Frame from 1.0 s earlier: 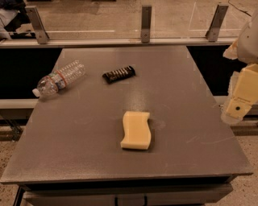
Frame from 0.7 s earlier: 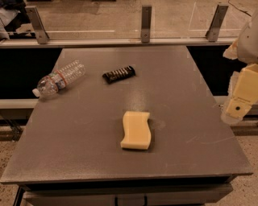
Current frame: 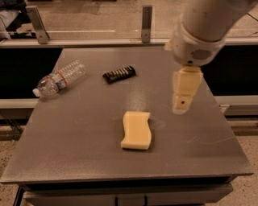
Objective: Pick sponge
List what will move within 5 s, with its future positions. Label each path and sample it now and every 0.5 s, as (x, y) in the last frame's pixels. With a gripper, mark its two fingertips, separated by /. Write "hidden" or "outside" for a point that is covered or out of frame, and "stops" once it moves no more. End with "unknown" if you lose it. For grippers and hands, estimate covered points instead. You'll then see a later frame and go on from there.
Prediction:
yellow sponge: (136, 130) (136, 130) (136, 130) (136, 130) (136, 130) (136, 130) (136, 130) (135, 130) (133, 130) (134, 131) (130, 130)
robot gripper: (165, 48)/(179, 113) (139, 52)/(157, 112) (136, 56)/(159, 113) (134, 63)/(162, 117) (131, 70)/(166, 121) (125, 79)/(168, 127) (111, 94)/(166, 131) (104, 111)/(161, 133) (114, 128)/(150, 135) (119, 129)/(148, 134) (116, 128)/(144, 134)

